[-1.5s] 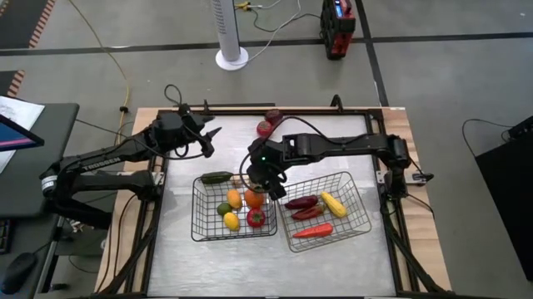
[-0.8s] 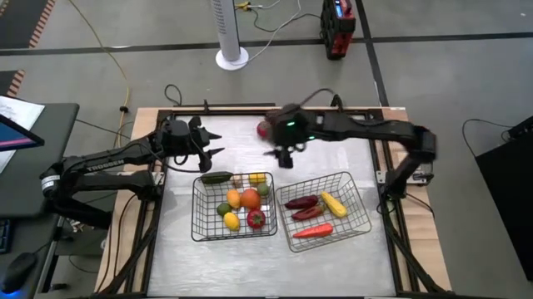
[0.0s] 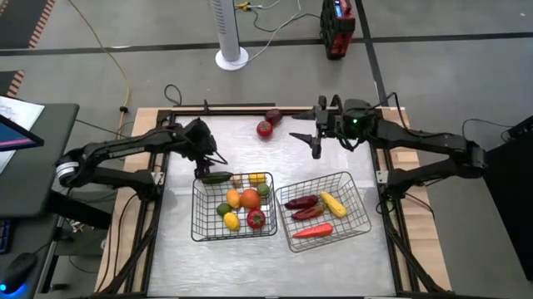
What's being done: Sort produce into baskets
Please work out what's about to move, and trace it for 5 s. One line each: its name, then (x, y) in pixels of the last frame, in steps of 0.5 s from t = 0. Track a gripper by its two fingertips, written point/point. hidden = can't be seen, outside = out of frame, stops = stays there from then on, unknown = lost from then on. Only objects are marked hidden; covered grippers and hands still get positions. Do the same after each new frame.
green cucumber: (217, 178) (217, 178) (217, 179) (217, 178) (205, 184) (205, 184) (204, 184) (204, 184) (206, 182) (222, 172) (238, 162)
green lime: (224, 209) (224, 211) (225, 212) (232, 210) (207, 214) stops
yellow lemon: (232, 221) (232, 222) (233, 223) (238, 223) (218, 222) (224, 229) stops
yellow-orange oval fruit: (234, 199) (234, 199) (235, 200) (242, 199) (220, 206) stops
round orange: (251, 199) (251, 199) (252, 200) (256, 200) (239, 211) (239, 218) stops
robot's left gripper: (213, 155)/(214, 164) (210, 165)/(208, 174) (211, 174)/(207, 182) (211, 168)/(207, 177) (207, 167)/(203, 175) (186, 173)/(183, 180) (186, 178)/(183, 186) (183, 182)/(180, 189) (186, 184)/(185, 189) (180, 183)/(180, 183) (194, 157)/(194, 157)

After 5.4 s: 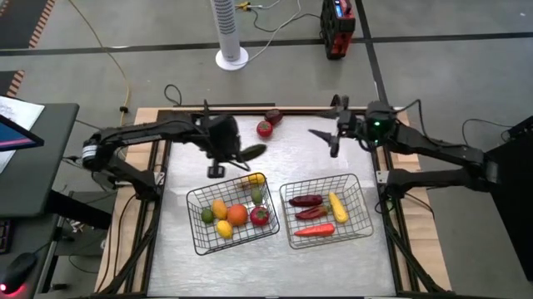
green cucumber: (251, 154) (271, 168) (291, 183) (311, 198) (315, 206) stops
robot's left gripper: (230, 158)/(230, 158) (266, 170)/(266, 170) (293, 175)/(293, 175) (293, 184)/(290, 191) (272, 148)/(271, 159) (279, 126)/(279, 135) (272, 141)/(272, 151) (244, 124)/(248, 134) (232, 116)/(238, 126) (221, 114)/(227, 124) (230, 126)/(234, 137)
robot's right gripper: (309, 130)/(312, 115) (321, 125)/(326, 110) (322, 125)/(327, 110) (326, 125)/(331, 111) (326, 127)/(331, 113) (318, 128)/(322, 114) (304, 134)/(308, 121) (277, 135)/(280, 123) (270, 141)/(268, 124) (269, 142)/(265, 124) (272, 164)/(267, 149)

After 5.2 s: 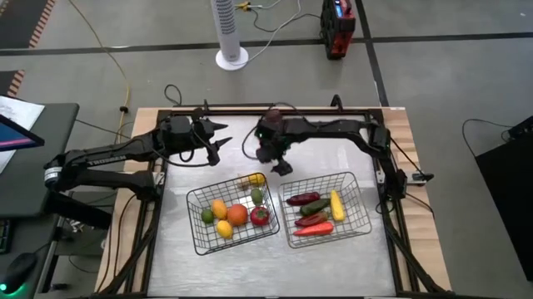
yellow lemon: (257, 179) (257, 179) (257, 179) (257, 179) (258, 178) (258, 178) (258, 178) (256, 169) (256, 158) (251, 197) (246, 203)
robot's left gripper: (228, 126)/(232, 137) (225, 128)/(229, 138) (226, 130)/(230, 140) (231, 144)/(234, 153) (231, 143)/(234, 152) (230, 142)/(234, 151) (230, 142)/(234, 151) (230, 142)/(233, 151) (229, 142)/(232, 151) (231, 141)/(234, 150) (226, 160)/(227, 170)
robot's right gripper: (272, 172)/(264, 158) (270, 179)/(264, 165) (268, 182)/(262, 167) (261, 187)/(254, 173) (261, 185)/(254, 170) (263, 185)/(256, 170) (262, 185)/(257, 172) (259, 177)/(256, 169) (263, 154)/(261, 144) (255, 204)/(250, 192) (258, 196)/(251, 181)

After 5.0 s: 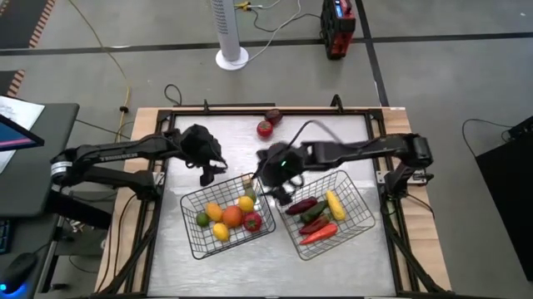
yellow lemon: (246, 203) (246, 203) (246, 203) (249, 209) (250, 212) stops
garlic bulb: (247, 181) (247, 181) (247, 181) (247, 182) (247, 181) (249, 178) (251, 172) (256, 163) (285, 159) (298, 191) (298, 220)
robot's left gripper: (226, 160)/(227, 170) (232, 165)/(228, 175) (241, 162)/(236, 171) (246, 164)/(239, 175) (252, 173)/(245, 181) (252, 177)/(245, 186) (253, 175)/(247, 184) (258, 162)/(253, 169) (286, 153)/(282, 162) (302, 186)/(298, 196) (297, 177)/(292, 195)
robot's right gripper: (258, 196)/(251, 181) (284, 162)/(282, 145) (299, 146)/(300, 130) (298, 137)/(300, 120) (298, 134)/(300, 117) (298, 135)/(300, 117) (298, 137)/(299, 120) (300, 135)/(302, 118) (314, 127)/(317, 111) stops

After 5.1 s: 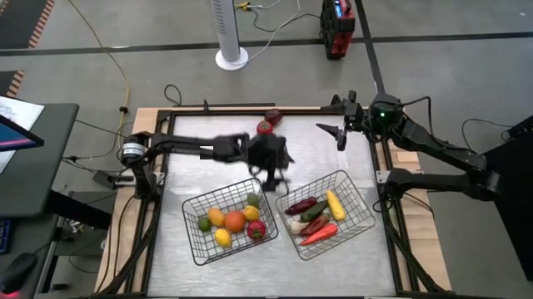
red tomato: (264, 129) hidden (265, 129) (265, 131) (264, 131) (265, 137) (264, 166) (239, 196) (239, 206) stops
robot's left gripper: (295, 166)/(292, 184) (269, 122)/(273, 135) (266, 115)/(273, 132) (265, 121)/(271, 138) (262, 123)/(268, 140) (264, 123)/(267, 136) (269, 161)/(264, 176) (236, 180)/(235, 199) (246, 155)/(248, 176) (260, 116)/(267, 133) (273, 104)/(280, 120)

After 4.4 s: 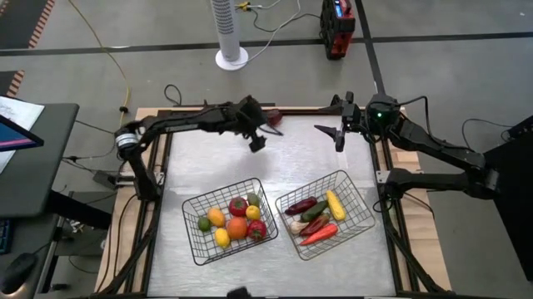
dark red apple: (273, 117) (273, 117) (273, 117) (275, 118) (276, 119) (273, 142) (270, 170) (266, 199) (260, 207) (245, 209) (228, 212)
robot's left gripper: (258, 123)/(265, 140) (270, 106)/(278, 122) (269, 107)/(277, 121) (269, 112)/(275, 124) (271, 115)/(275, 124) (276, 122)/(278, 132) (277, 152)/(275, 163) (264, 193)/(259, 204) (262, 193)/(259, 206) (235, 192)/(234, 206) (232, 194)/(231, 214)

